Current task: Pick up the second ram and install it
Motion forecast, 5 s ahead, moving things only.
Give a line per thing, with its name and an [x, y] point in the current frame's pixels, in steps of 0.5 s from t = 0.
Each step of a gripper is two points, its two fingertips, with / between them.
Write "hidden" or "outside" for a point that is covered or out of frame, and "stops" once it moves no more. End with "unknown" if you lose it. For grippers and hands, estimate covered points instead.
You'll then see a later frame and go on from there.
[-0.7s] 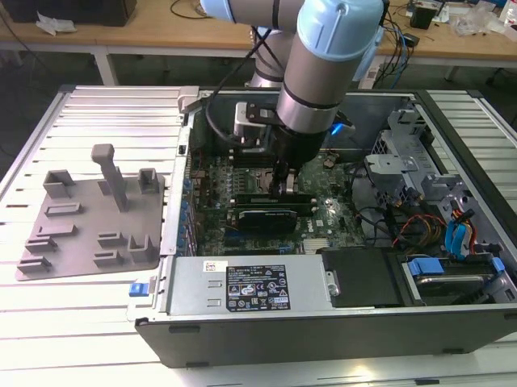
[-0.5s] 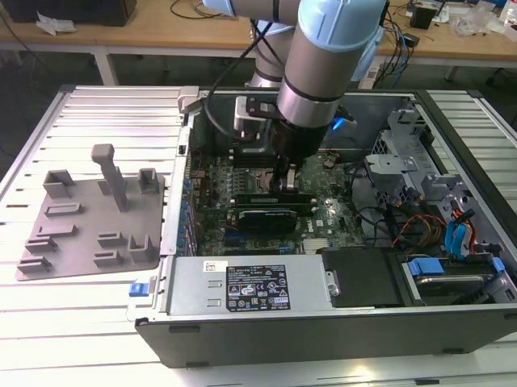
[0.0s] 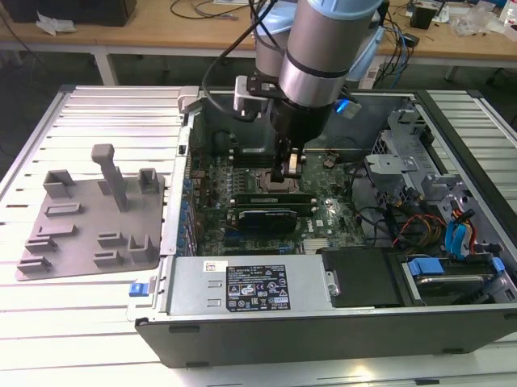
gripper: [273, 189]/[273, 189] [281, 190]/[281, 190] [285, 190]/[285, 190] [305, 196]/[305, 196] [301, 203]/[301, 203] [297, 199]/[297, 199] [274, 200]/[274, 200] [251, 202]/[251, 202] [248, 204]/[248, 204] [248, 204]/[248, 204] [254, 201]/[254, 201]

